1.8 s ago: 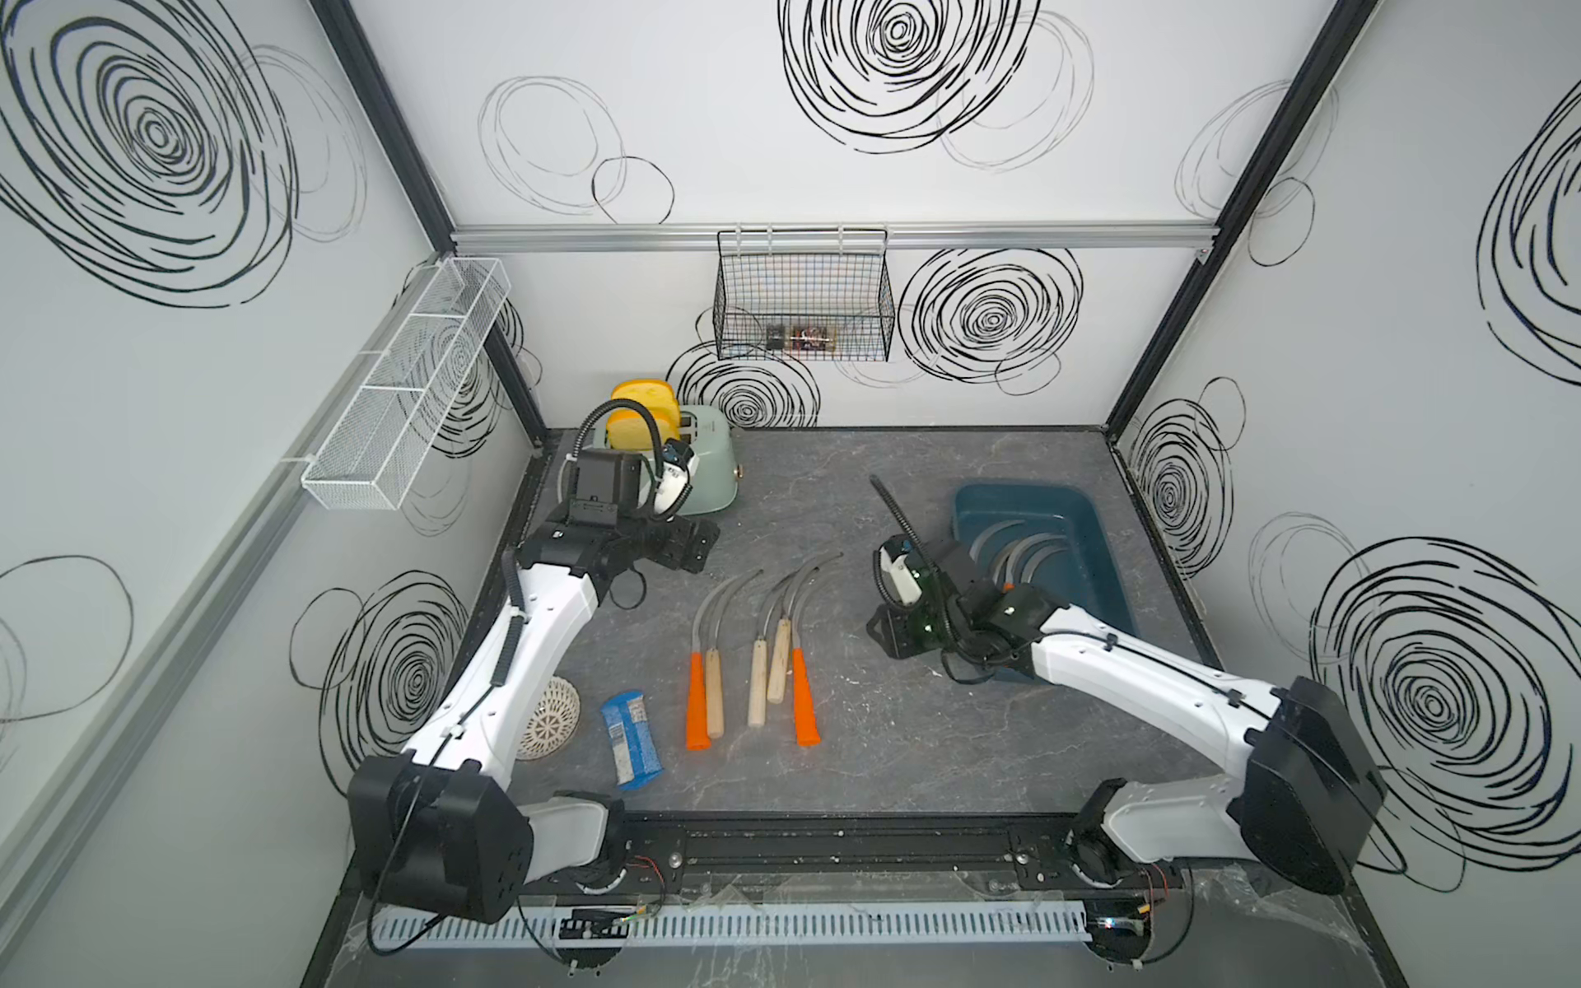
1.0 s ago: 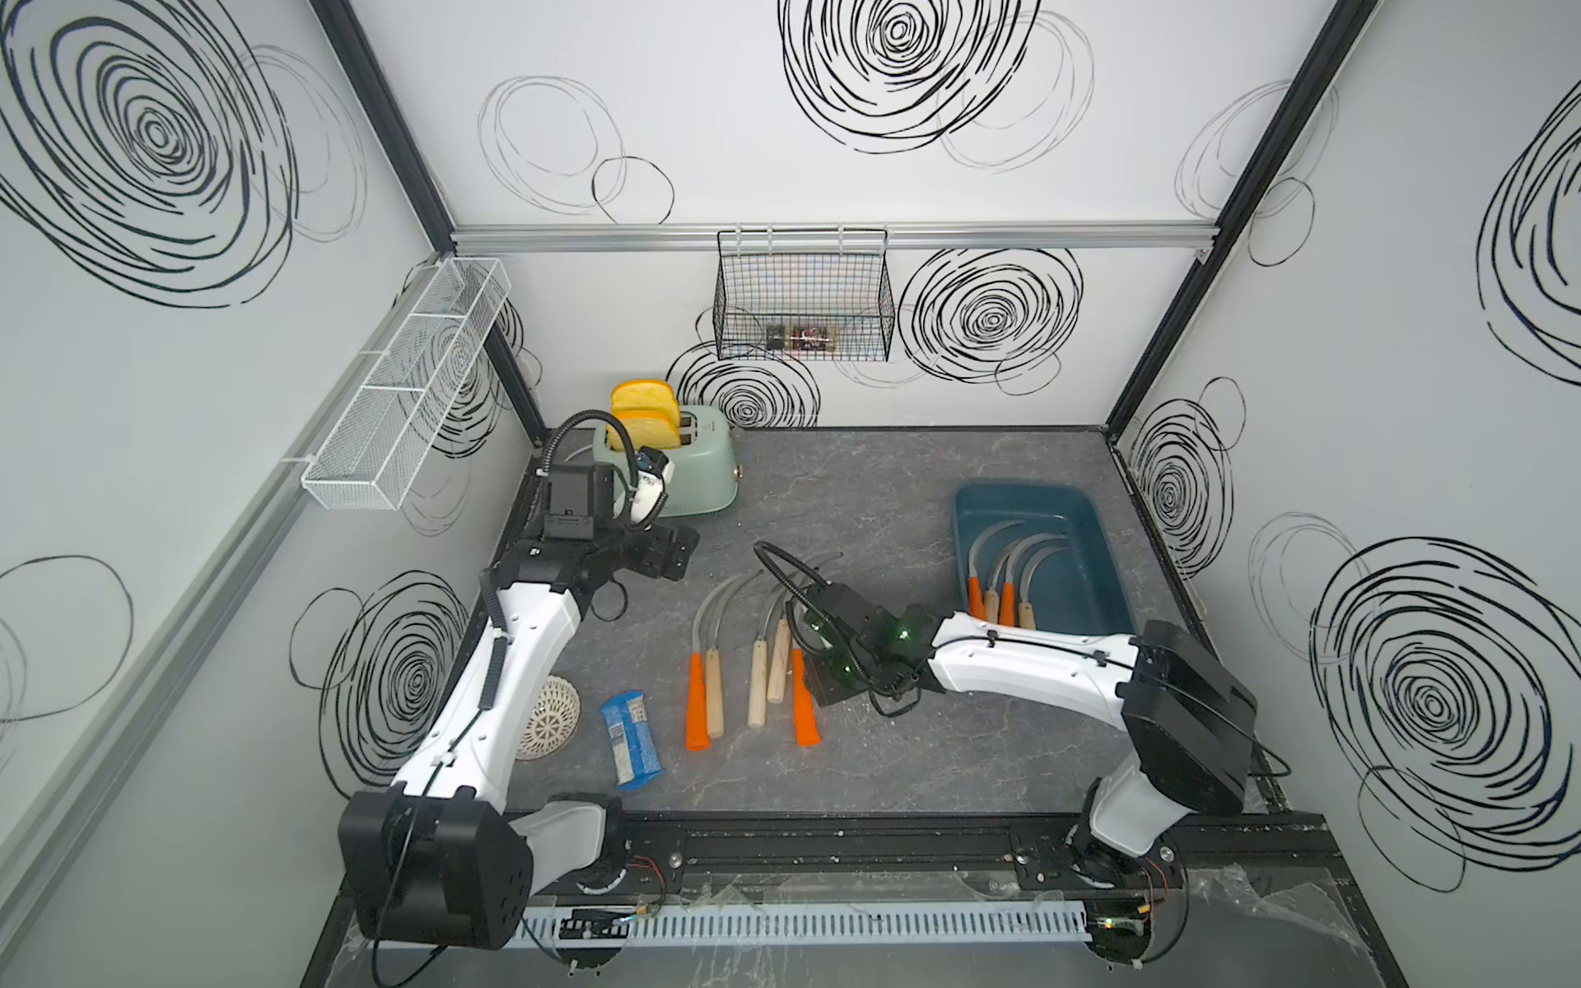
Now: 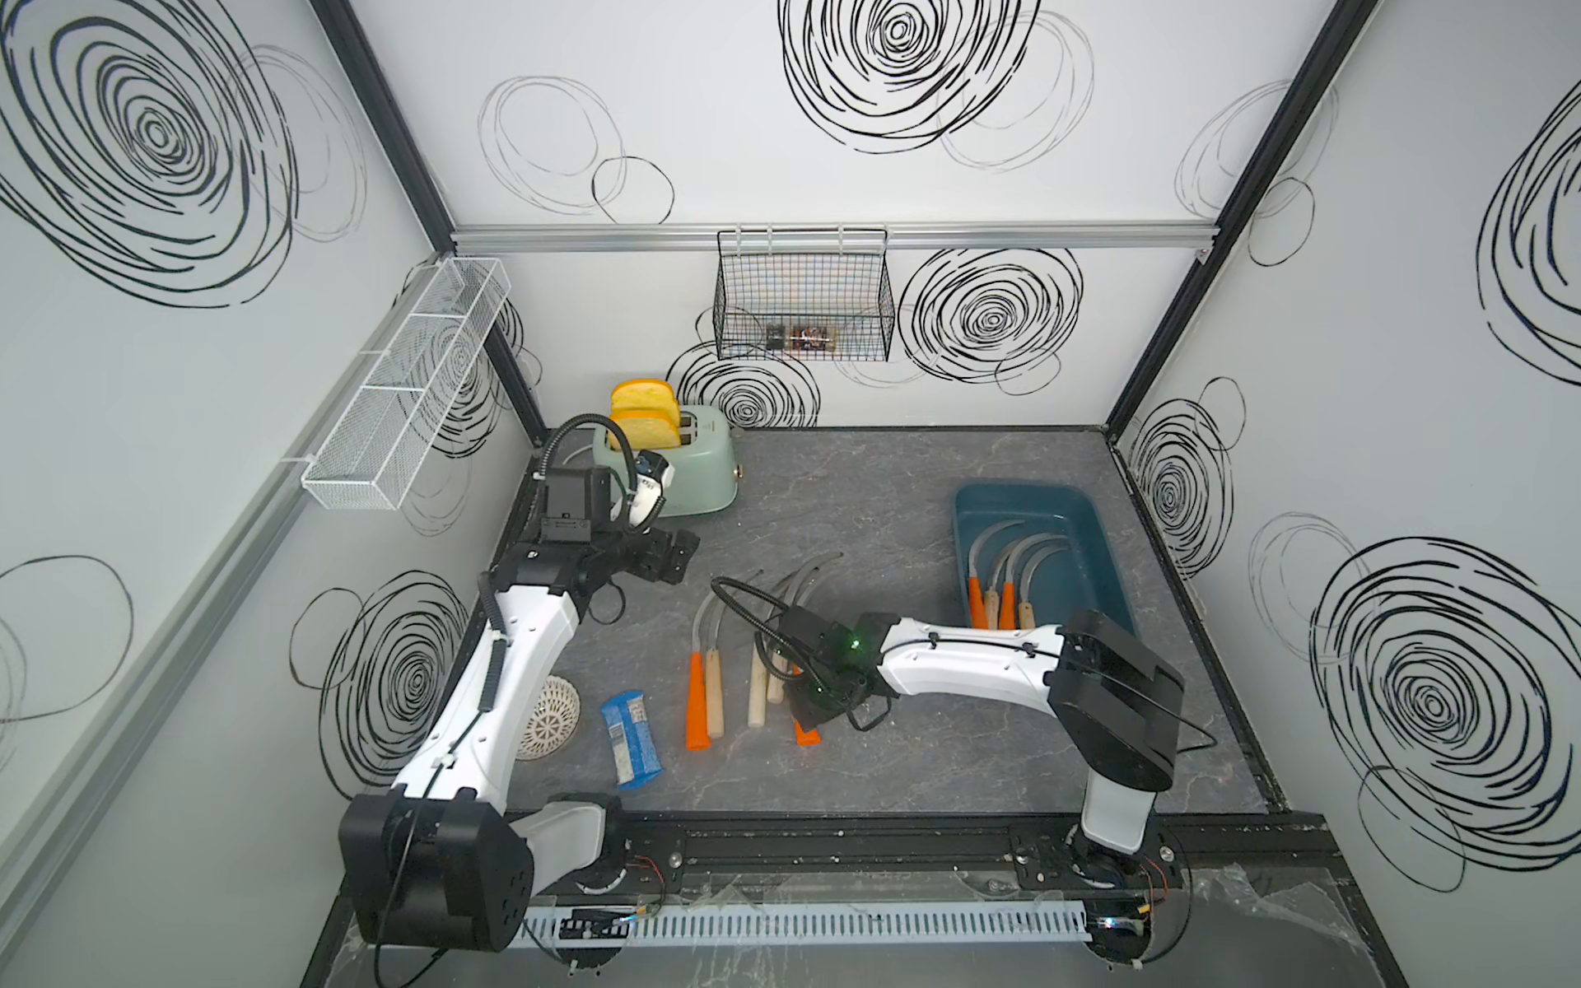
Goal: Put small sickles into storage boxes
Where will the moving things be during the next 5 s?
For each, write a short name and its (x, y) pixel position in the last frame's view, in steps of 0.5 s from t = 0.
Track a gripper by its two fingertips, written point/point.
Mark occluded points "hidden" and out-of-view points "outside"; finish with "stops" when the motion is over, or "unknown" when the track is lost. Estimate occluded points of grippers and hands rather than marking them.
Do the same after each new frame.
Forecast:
orange-handled sickle: (805, 662) (803, 662) (807, 660) (815, 656) (819, 655) (822, 653) (825, 648) (835, 643) (853, 637) (870, 623) (889, 601)
right gripper: (788, 697)/(818, 704) (790, 706)/(818, 704) (801, 703)/(824, 699) (812, 699)/(835, 693) (816, 698)/(839, 692) (821, 697)/(843, 690) (825, 692)/(847, 684) (835, 685)/(858, 677) (853, 679)/(875, 671) (869, 666)/(892, 658) (887, 644)/(910, 637)

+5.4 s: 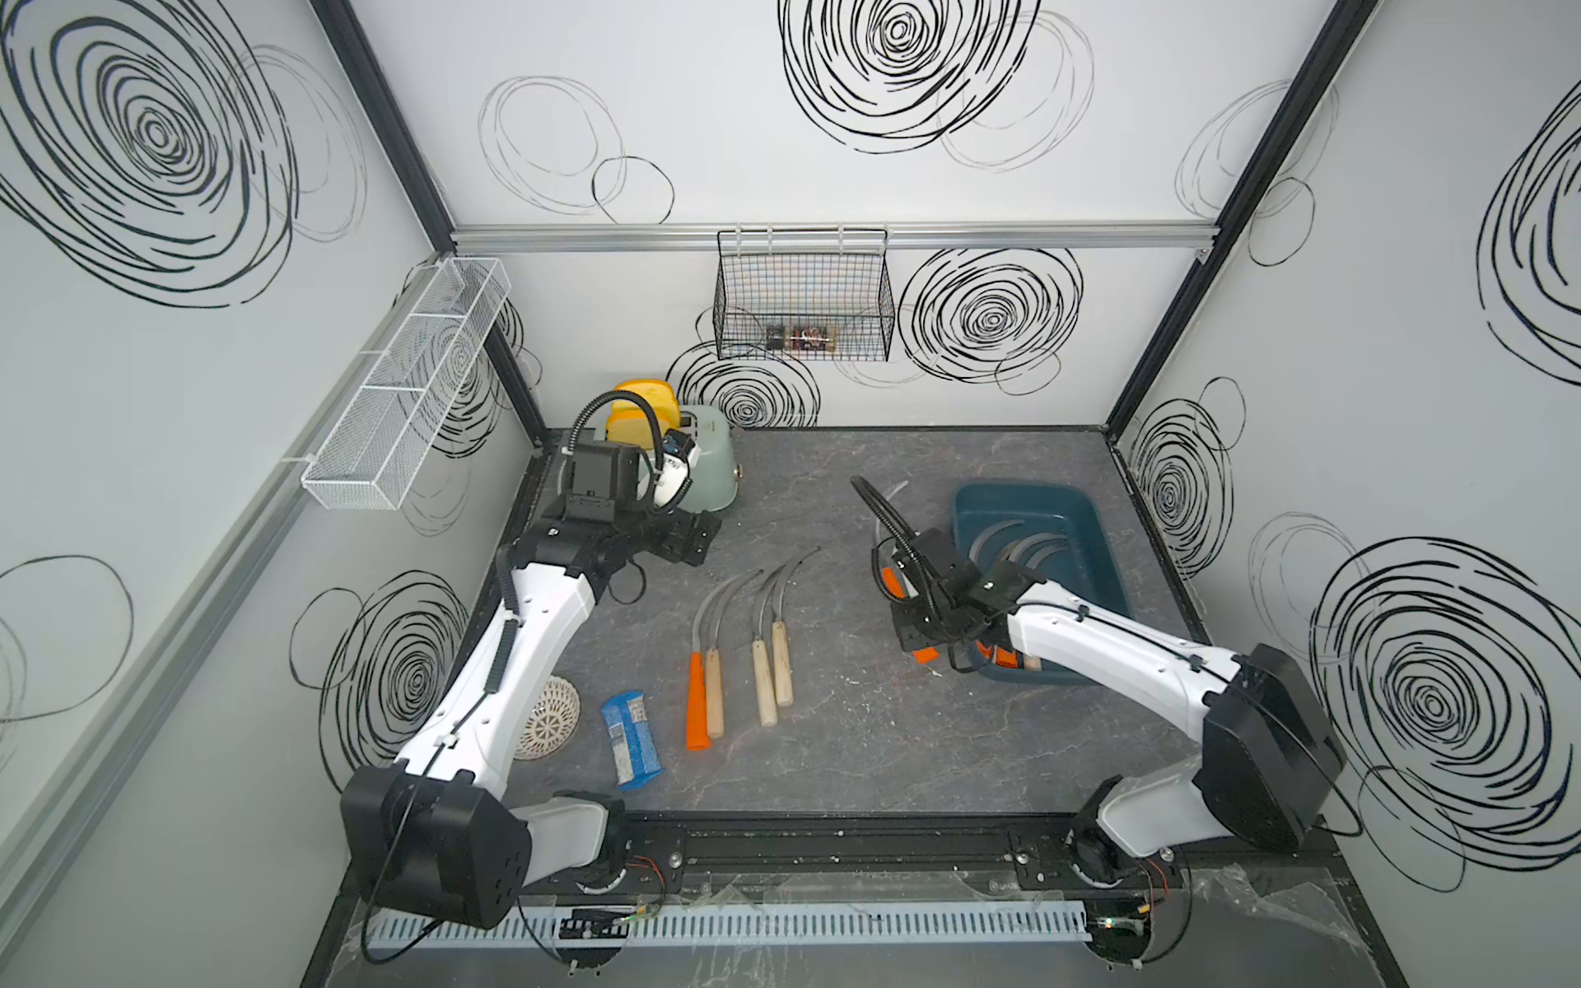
orange-handled sickle: (904, 583) (991, 541) (1023, 538) (1020, 555) (1018, 571) (1010, 583) stops
right gripper: (902, 627)/(924, 620) (981, 588)/(1003, 585) (1008, 583)/(1030, 583) (1009, 598)/(1030, 598) (1010, 613)/(1030, 613) stops

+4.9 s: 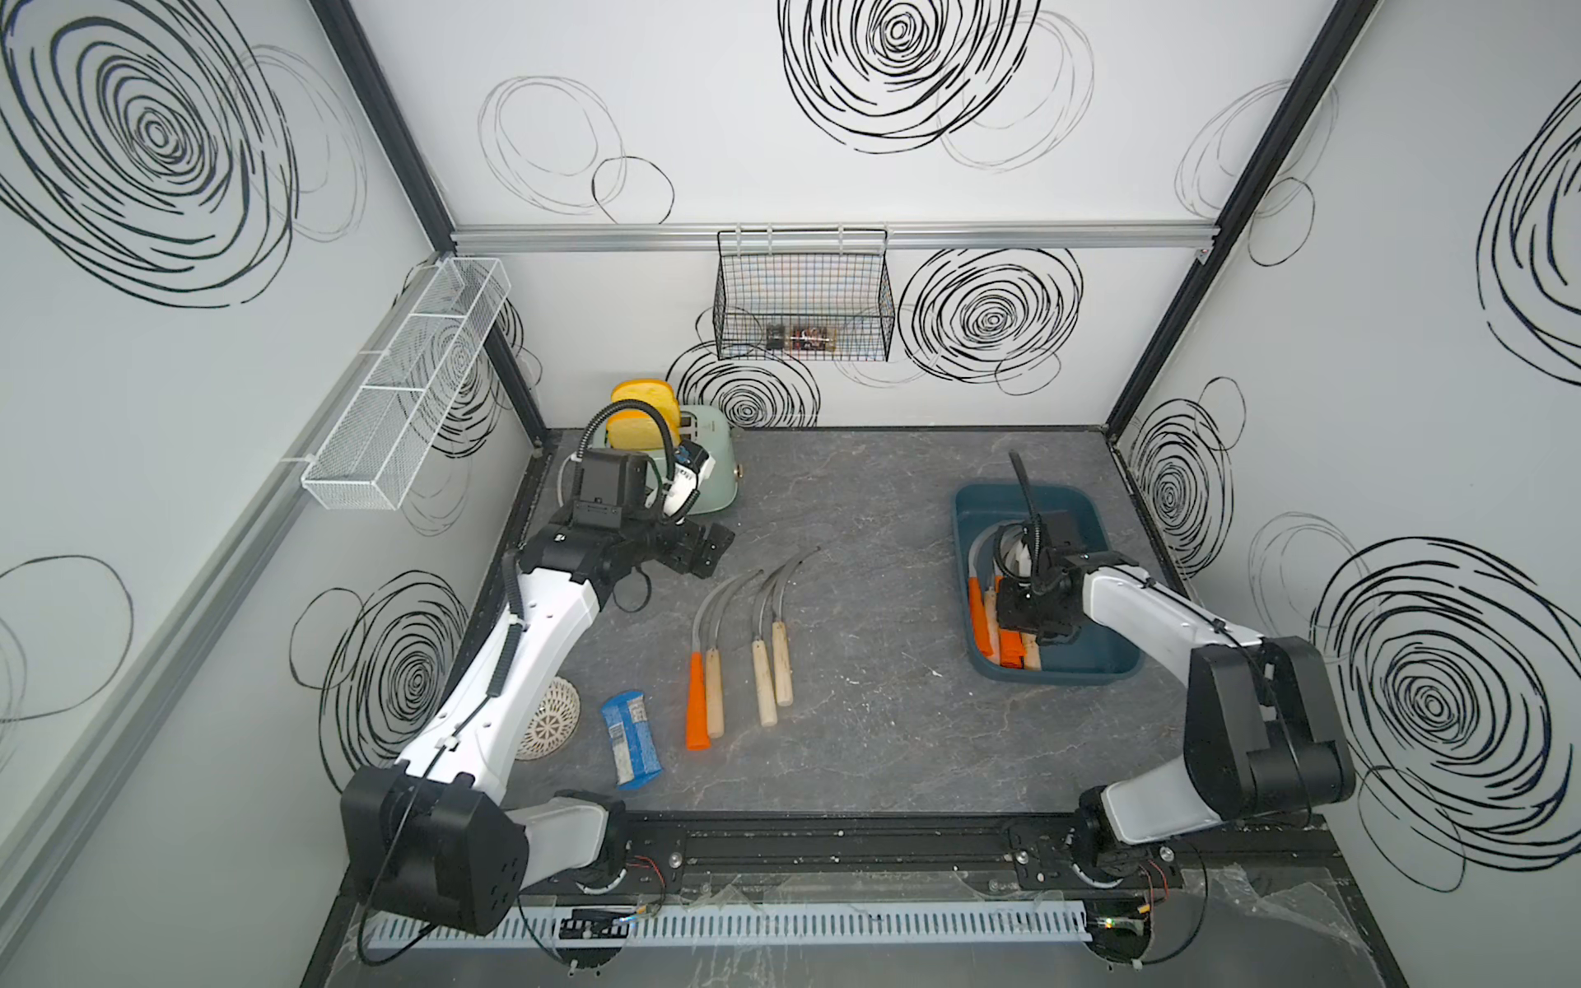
left gripper: (714, 576)/(734, 534) (711, 568)/(731, 526) (703, 583)/(721, 541) (700, 597)/(719, 555) (699, 612)/(719, 570) (689, 617)/(711, 571) (675, 594)/(691, 547) (664, 578)/(677, 531) stops
right gripper: (996, 620)/(1025, 622) (1008, 590)/(1035, 598) (950, 586)/(973, 608) (897, 619)/(919, 646) (879, 635)/(901, 660) (843, 645)/(866, 668) (795, 645)/(820, 663) (772, 651)/(798, 662) stops

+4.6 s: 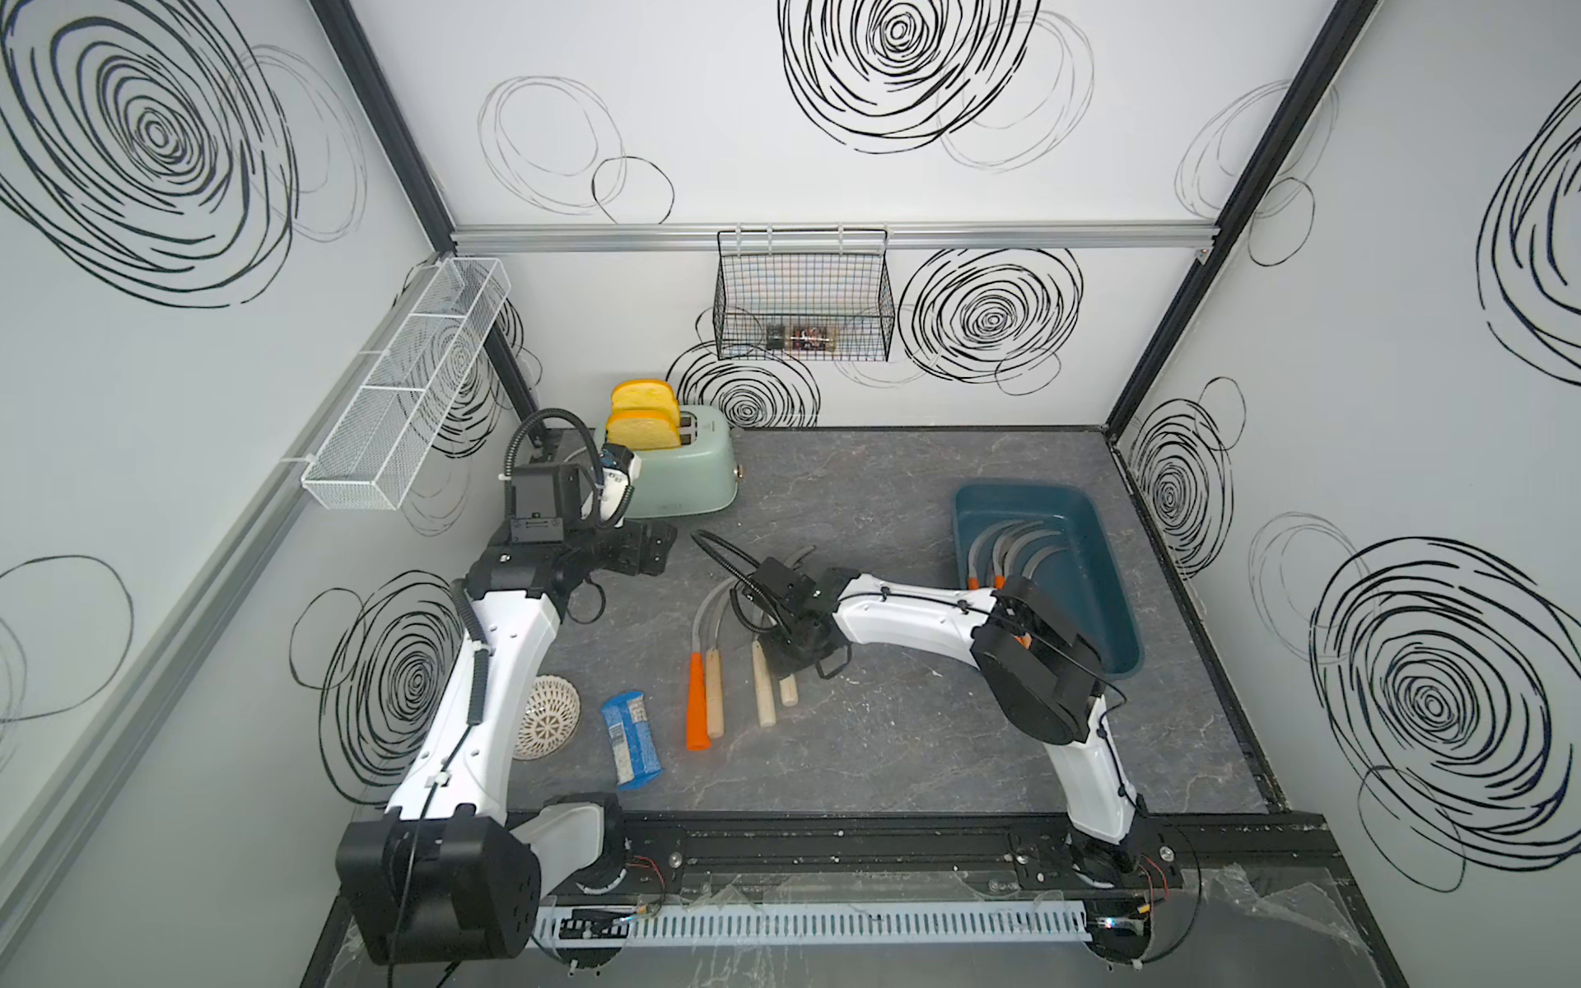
wooden-handled sickle: (786, 630) (788, 628) (790, 625) (790, 622) (793, 622) (795, 620) (802, 617) (808, 614) (819, 610) (828, 602) (836, 592)
left gripper: (664, 573)/(677, 526) (664, 571)/(677, 526) (664, 571)/(677, 526) (664, 571)/(677, 526) (664, 568)/(677, 524) (664, 566)/(677, 521) (664, 563)/(676, 518) (663, 559)/(675, 515) (672, 561)/(688, 517) (688, 567)/(706, 523) (696, 569)/(715, 527)
right gripper: (768, 659)/(795, 659) (777, 659)/(799, 655) (782, 659)/(802, 653) (783, 657)/(803, 652) (786, 657)/(805, 652) (788, 657)/(808, 650) (796, 654)/(815, 647) (804, 651)/(822, 643) (817, 646)/(835, 638) (827, 638)/(845, 630) (836, 629)/(853, 621)

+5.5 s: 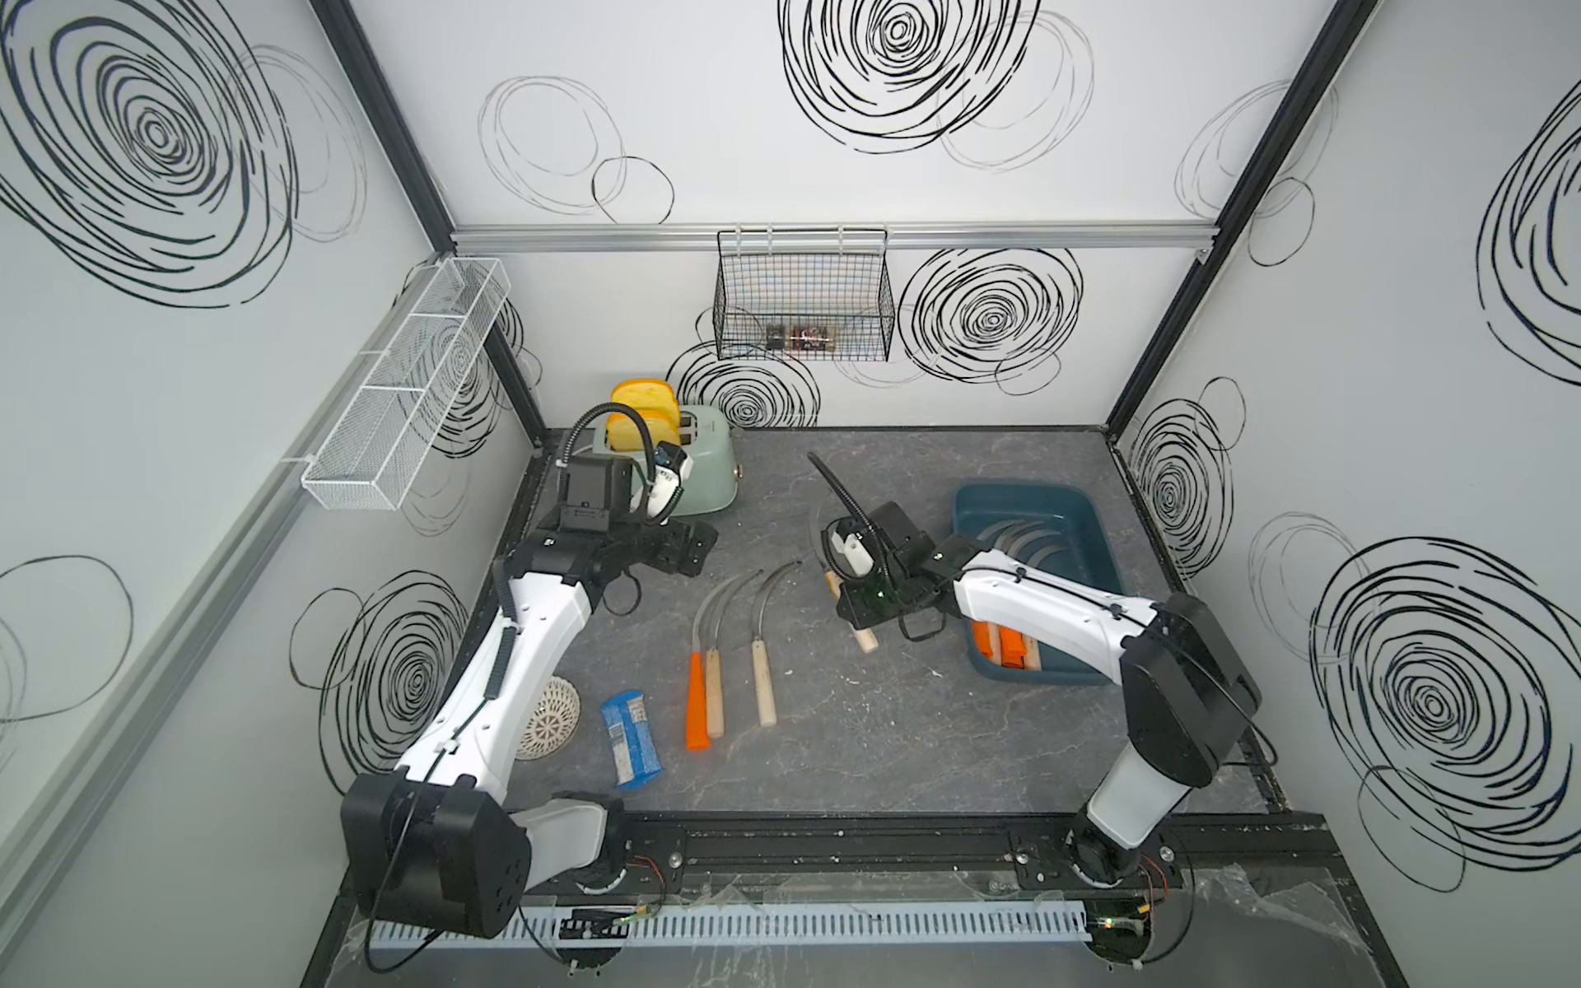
wooden-handled sickle: (845, 576) (872, 561) (912, 546) (971, 542) (1005, 549) (1008, 557) (1004, 567) (999, 575) (996, 583) stops
left gripper: (699, 573)/(719, 531) (707, 576)/(726, 536) (714, 578)/(734, 536) (738, 585)/(763, 545) (754, 592)/(784, 555) (754, 591)/(783, 554) (736, 582)/(764, 540) stops
right gripper: (845, 613)/(862, 605) (872, 598)/(889, 590) (912, 583)/(929, 576) (965, 585)/(983, 581) (995, 594)/(1013, 593) (998, 602)/(1015, 602) (994, 607)/(1011, 607) (991, 611)/(1008, 611) stops

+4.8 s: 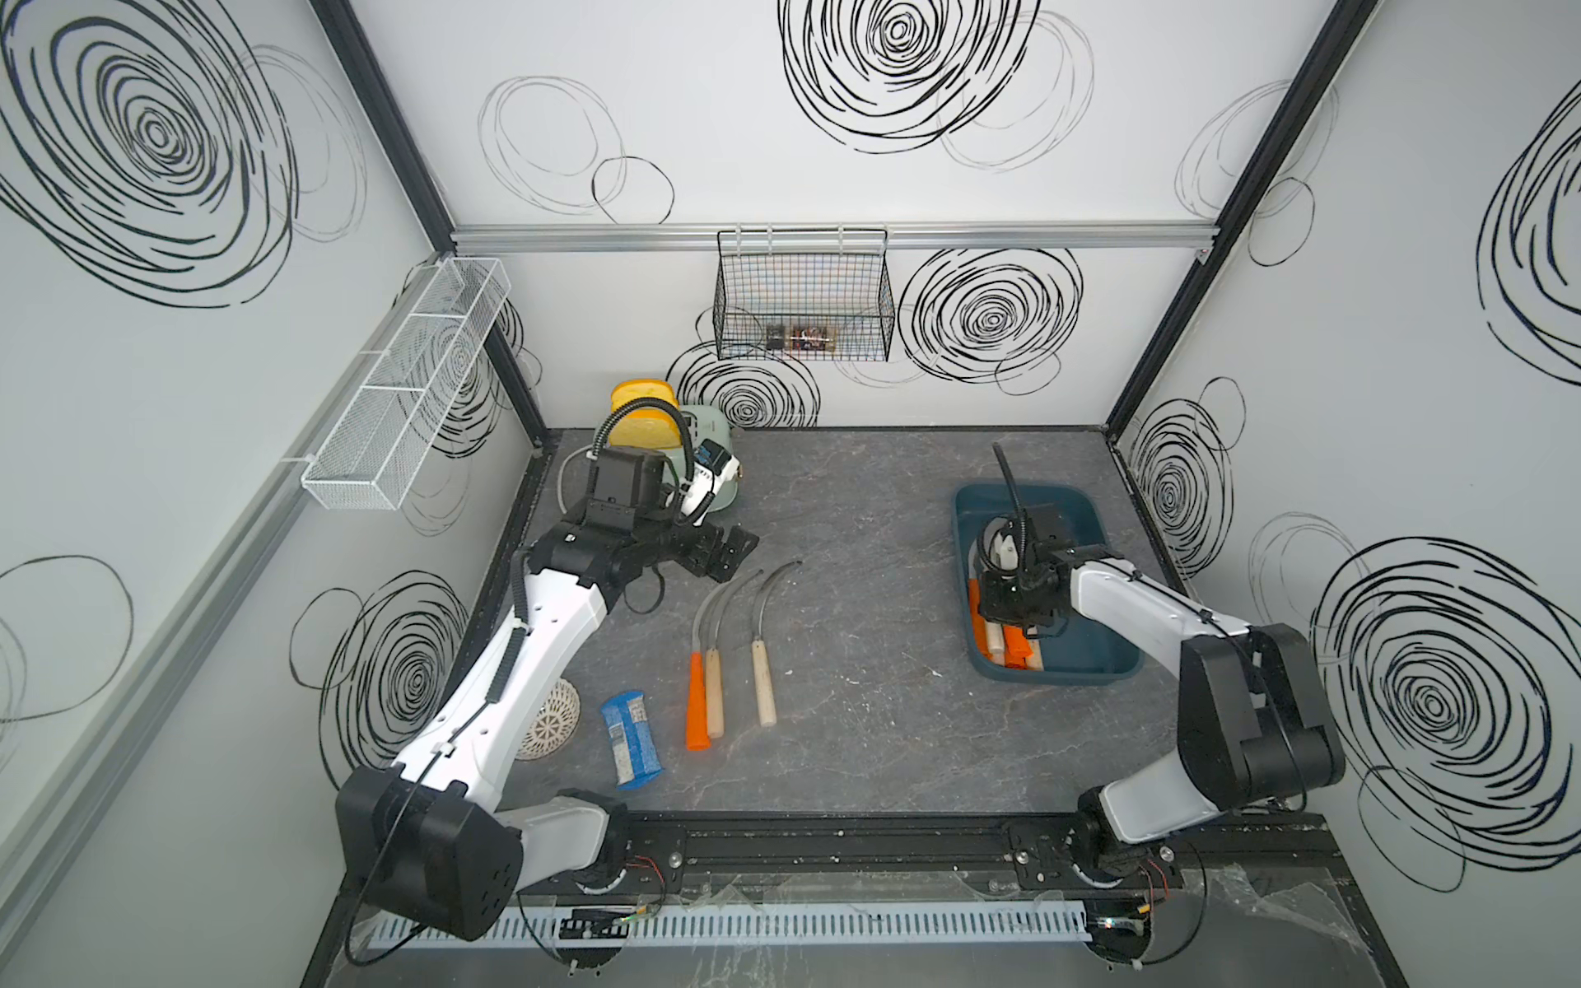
left gripper: (731, 578)/(758, 538) (729, 580)/(756, 538) (729, 582)/(756, 540) (720, 578)/(745, 536) (704, 570)/(726, 528) (678, 568)/(693, 524) (653, 580)/(663, 532) (641, 588)/(651, 539) stops
right gripper: (983, 615)/(1000, 615) (979, 615)/(1003, 615) (977, 613)/(1005, 615) (967, 603)/(994, 610) (949, 584)/(973, 602) (891, 597)/(914, 620) (808, 636)/(831, 658) (766, 659)/(792, 675) (752, 668)/(781, 676) stops

